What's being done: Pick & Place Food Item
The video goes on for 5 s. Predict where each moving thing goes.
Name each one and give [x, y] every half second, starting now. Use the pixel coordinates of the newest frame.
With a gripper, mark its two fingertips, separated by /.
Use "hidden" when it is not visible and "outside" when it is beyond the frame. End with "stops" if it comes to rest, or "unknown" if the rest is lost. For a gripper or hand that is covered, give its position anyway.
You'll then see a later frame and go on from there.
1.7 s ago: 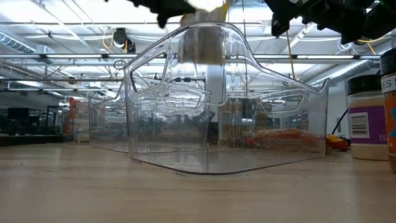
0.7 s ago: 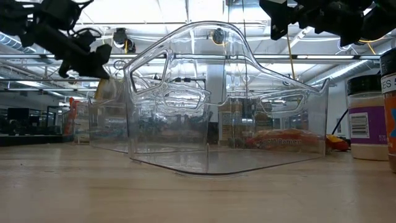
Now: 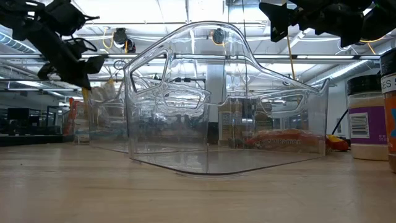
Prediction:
yellow-edged food pouch: [102, 107] [96, 109] [88, 111] [79, 116] stops
robot's left gripper: [91, 90]/[91, 89] [89, 87]/[89, 87] [85, 85]/[85, 85] [65, 93]/[65, 93] [68, 90]/[79, 91] [92, 81]/[103, 79] [83, 100]/[87, 100] [78, 107]/[80, 107] [88, 102]/[90, 103] [96, 88]/[98, 88] [118, 75]/[122, 72]
robot's right gripper: outside/[263, 4] outside/[263, 3] outside/[262, 5] outside/[262, 4] outside/[262, 4] outside/[262, 4] outside/[262, 4] outside/[262, 4] outside/[262, 4] outside/[258, 11] [257, 62]/[259, 68]

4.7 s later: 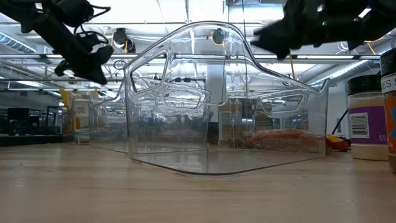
green and orange ramen packet: [269, 138] [269, 138] [269, 138] [269, 137] [269, 134] [269, 131] [270, 111] [270, 94] [270, 137] stops
robot's left gripper: [107, 84]/[108, 83] [118, 78]/[126, 74] [118, 88]/[129, 85] [119, 88]/[129, 85] [119, 88]/[129, 85] [118, 89]/[129, 85] [118, 89]/[129, 85] [126, 80]/[136, 74] [154, 47]/[158, 37] [159, 64]/[164, 55] [159, 64]/[164, 56]
robot's right gripper: [256, 30]/[253, 39] [262, 78]/[266, 81] [268, 118]/[270, 118] [269, 128]/[273, 127] [273, 128]/[275, 127] [274, 127]/[274, 127] [274, 94]/[274, 94] [274, 58]/[274, 58] [268, 38]/[268, 38] [279, 91]/[279, 91] [280, 119]/[279, 116]

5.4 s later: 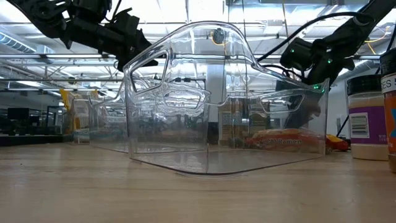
green and orange ramen packet: [270, 138] [273, 114] [277, 90] [268, 69] [255, 49] [243, 28] [242, 29] [229, 29] [175, 38] [130, 74] [105, 99]
robot's left gripper: [159, 64]/[164, 56] [159, 64]/[164, 56] [160, 63]/[164, 54] [164, 34]/[167, 22] [200, 11]/outside [214, 16]/[211, 5] [214, 10]/[212, 5] [206, 2]/[206, 1] [168, 13]/[168, 13] [115, 49]/[115, 49] [96, 79]/[96, 79]
robot's right gripper: [283, 127]/[283, 126] [285, 122]/[285, 122] [283, 78]/[283, 78] [265, 27]/[265, 27] [252, 11]/[252, 11] [250, 7]/[250, 7] [249, 8]/[249, 8] [248, 11]/[247, 11] [248, 16]/[244, 27] stops

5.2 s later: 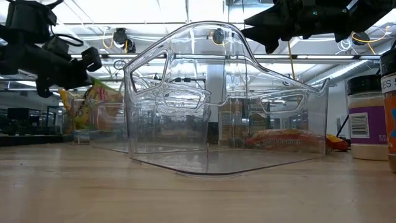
green and orange ramen packet: [100, 105] [97, 108] [100, 120] [103, 130] stops
red and yellow ramen packet: [295, 141] [295, 141] [295, 141] [295, 141] [295, 141] [295, 141] [295, 141] [295, 141] [295, 140] [297, 135] [299, 131]
spice jar with purple label: [371, 118] [371, 118] [371, 118] [371, 118] [371, 118] [371, 118] [372, 118] [374, 117] [379, 116] stops
robot's left gripper: [95, 82]/[95, 82] [83, 85]/[84, 85] [79, 86]/[85, 84] [89, 72]/[100, 65] [122, 43]/[128, 34] [134, 53]/[142, 46] stops
robot's right gripper: [248, 19]/[244, 29] [248, 19]/[244, 29] [248, 19]/[244, 29] [248, 19]/[244, 29] [261, 44]/[258, 52] [292, 96]/[288, 100] [306, 120]/[302, 124] [311, 126]/[307, 128] [316, 130]/[314, 131] [312, 127]/[312, 127] [300, 98]/[300, 98]

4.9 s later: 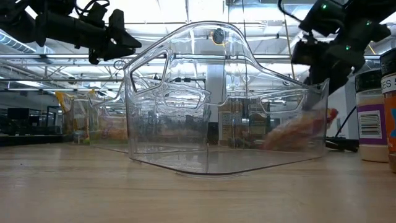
red and yellow ramen packet: [299, 131] [299, 134] [299, 136] [297, 137] [293, 137] [290, 138] [289, 138] [284, 126] [274, 95] [266, 70] [261, 67]
robot's left gripper: [135, 52]/[143, 45] [135, 52]/[143, 45] [136, 52]/[143, 45] [136, 52]/[143, 45] [136, 52]/[143, 45] [136, 52]/[143, 45] [136, 52]/[143, 45] [136, 52]/[143, 45] [136, 53]/[143, 44] [171, 40]/[178, 27] [237, 36]/[244, 18]
robot's right gripper: [302, 104]/[302, 104] [290, 63]/[290, 63] [317, 95]/[320, 99] [327, 119]/[337, 125] [309, 118]/[317, 125] [299, 122]/[306, 131] [302, 125]/[303, 128] [286, 97]/[286, 97] [278, 61]/[278, 61] [274, 34]/[274, 34] [269, 34]/[269, 34]

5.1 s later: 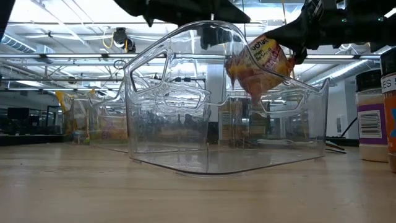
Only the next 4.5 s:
red and yellow ramen packet: [260, 67] [257, 66] [255, 65] [253, 64] [246, 56] [230, 45] [184, 56] [131, 71] [106, 99] [100, 108]
robot's left gripper: [243, 39]/[250, 22] [255, 44]/[262, 29] [255, 45]/[261, 32] [256, 42]/[258, 38] [255, 36]/[255, 36] [238, 23]/[238, 22] [184, 29]/[184, 29] [139, 54]/[139, 54] [119, 82]/[119, 82] [115, 91]/[115, 91]
robot's right gripper: [268, 32]/[268, 32] [265, 31]/[265, 31] [263, 30]/[263, 30] [263, 28]/[263, 28] [263, 29]/[263, 29] [276, 23]/[272, 35] [279, 22]/[275, 34] [279, 23]/[275, 35] stops

